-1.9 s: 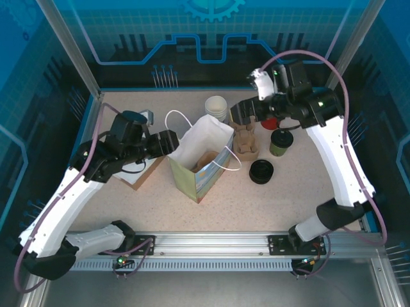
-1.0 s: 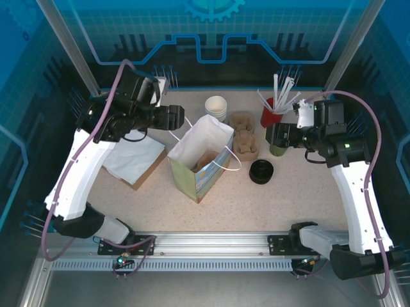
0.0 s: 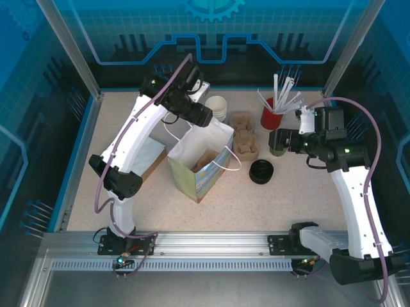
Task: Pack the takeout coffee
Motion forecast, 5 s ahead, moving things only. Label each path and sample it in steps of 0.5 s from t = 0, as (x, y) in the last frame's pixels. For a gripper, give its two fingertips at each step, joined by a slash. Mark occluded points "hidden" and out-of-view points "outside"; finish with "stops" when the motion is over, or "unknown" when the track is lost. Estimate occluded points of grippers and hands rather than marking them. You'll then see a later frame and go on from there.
paper bag with handles: (201, 157) (200, 157) (197, 154) (193, 149) (190, 144) stops
brown pulp cup carrier: (202, 171) (202, 171) (199, 168) (195, 163) (191, 159) stops
robot's left gripper: (187, 112)/(205, 120) (196, 119)/(200, 120) (183, 113)/(183, 113) (172, 114)/(181, 112) (145, 104)/(169, 102) (127, 102)/(155, 98) (127, 120)/(153, 114) (134, 129)/(157, 120) (142, 132)/(163, 122) (143, 134)/(165, 123) (148, 135)/(169, 125)
robot's right gripper: (272, 138)/(296, 140) (272, 140)/(296, 142) (275, 143)/(300, 145) (280, 152)/(305, 154) (284, 153)/(309, 156) (287, 151)/(311, 157) (283, 150)/(306, 157) (281, 150)/(302, 158) (276, 148)/(295, 157) (275, 143)/(296, 149) (272, 142)/(294, 146)

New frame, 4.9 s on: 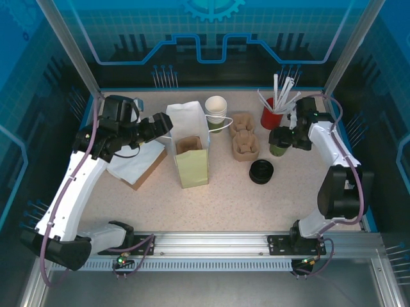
paper bag with handles: (190, 144) (190, 144) (190, 144) (190, 144) (190, 144) (190, 144) (190, 144) (190, 144) (190, 144) (191, 146) (197, 151)
green coffee cup with black lid: (281, 142) (281, 142) (281, 141) (281, 141) (281, 142) (283, 145) (286, 151) (288, 156) stops
brown pulp cup carrier: (191, 159) (191, 159) (191, 159) (191, 159) (191, 159) (191, 159) (191, 159) (191, 159) (191, 159) (192, 161) (197, 165)
robot's left gripper: (148, 135)/(169, 125) (148, 135)/(169, 125) (148, 136)/(169, 125) (148, 136)/(169, 125) (148, 137)/(169, 126) (145, 125)/(166, 115) (153, 108)/(175, 105) (160, 115)/(177, 115) (167, 115)/(173, 114) (173, 115)/(173, 115) (178, 120)/(178, 120)
robot's right gripper: (273, 142)/(295, 146) (271, 141)/(293, 144) (271, 139)/(292, 141) (270, 139)/(291, 140) (271, 139)/(290, 140) (273, 142)/(293, 142) (276, 150)/(297, 151) (277, 154)/(298, 156) stops

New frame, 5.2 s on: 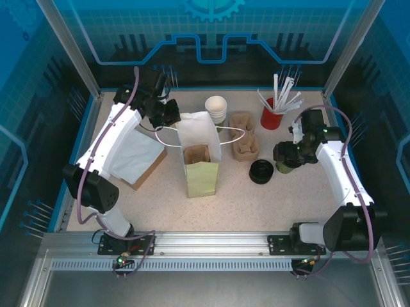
paper bag with handles: (199, 153) (202, 152) (206, 146) (206, 146) (206, 146) (206, 146) (206, 146) (206, 146) (206, 146) (208, 148) (211, 154)
green coffee cup with black lid: (288, 159) (288, 159) (288, 158) (288, 155) (288, 145) (262, 137) (236, 130) (214, 126) (214, 130) (215, 130) (217, 135)
brown pulp cup carrier: (199, 168) (201, 166) (206, 159) (206, 159) (206, 159) (206, 159) (206, 159) (206, 159) (206, 160) (208, 162) (210, 167)
robot's left gripper: (178, 122)/(178, 122) (179, 120)/(179, 120) (181, 119)/(181, 118) (165, 122)/(178, 110) (146, 117)/(165, 105) (142, 128)/(163, 119) (146, 112)/(167, 107) (176, 96)/(193, 100) (188, 107)/(198, 112) (197, 113)/(198, 113) (195, 119)/(195, 119)
robot's right gripper: (278, 157)/(299, 158) (277, 156)/(298, 158) (277, 156)/(298, 158) (277, 154)/(298, 155) (277, 143)/(300, 142) (261, 124)/(284, 122) (222, 122)/(244, 117) (203, 124)/(225, 119) (203, 129)/(224, 124) (204, 129)/(225, 124) (207, 136)/(228, 130)

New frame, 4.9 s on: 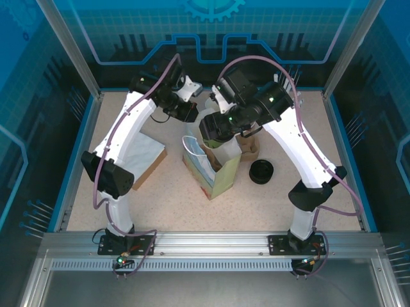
green coffee cup with black lid: (217, 133) (218, 142) (215, 148) (215, 152) (217, 153) (218, 151) (221, 153) (221, 154) (220, 157) (219, 159) (219, 162)
robot's left gripper: (195, 119)/(196, 119) (193, 122)/(198, 123) (190, 121)/(197, 124) (187, 124)/(196, 127) stops
robot's right gripper: (206, 133)/(227, 127) (206, 142)/(227, 136) (202, 149)/(222, 142) (203, 154)/(223, 146) (203, 155)/(223, 147) (206, 150)/(226, 143) (210, 153)/(230, 147) (209, 155)/(229, 149) (207, 160)/(226, 152) (208, 164)/(226, 155) (209, 167)/(226, 156)

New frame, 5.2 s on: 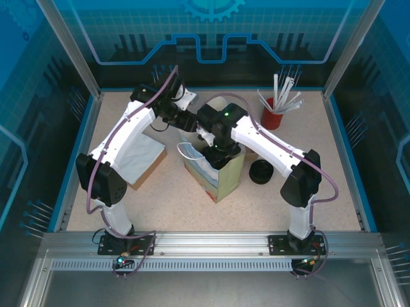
green coffee cup with black lid: (219, 162) (219, 165) (219, 168) (218, 170) stops
robot's left gripper: (185, 123)/(197, 128) (184, 123)/(197, 127) (184, 123)/(197, 127) (184, 123)/(197, 127) (184, 123)/(197, 127) (184, 123)/(197, 127) (184, 123)/(197, 128) (184, 123)/(197, 128) (184, 123)/(197, 128) (189, 123)/(195, 125) (193, 120)/(196, 121)
robot's right gripper: (209, 169)/(226, 158) (210, 172)/(226, 162) (210, 175)/(226, 163) (211, 177)/(226, 166) (212, 180)/(226, 168) (212, 180)/(226, 168) (212, 180)/(226, 168) (212, 180)/(226, 168) (211, 181)/(226, 168) (209, 179)/(226, 167) (206, 174)/(225, 163)

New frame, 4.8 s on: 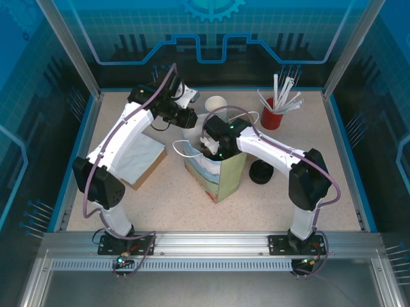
robot's left gripper: (192, 122)/(195, 123) (194, 119)/(196, 120) (190, 118)/(199, 121) (177, 111)/(194, 115) (167, 108)/(187, 111) (157, 107)/(179, 110) (140, 116)/(163, 117) (133, 124)/(157, 123) (131, 127)/(155, 126) stops
robot's right gripper: (207, 176)/(225, 165) (205, 169)/(224, 159) (206, 163)/(226, 153) (206, 160)/(226, 151) (204, 152)/(226, 143) (223, 126)/(244, 120) (279, 106)/(302, 109) (283, 105)/(301, 108) (259, 102)/(275, 99) (255, 100)/(266, 97) (261, 98)/(262, 98)

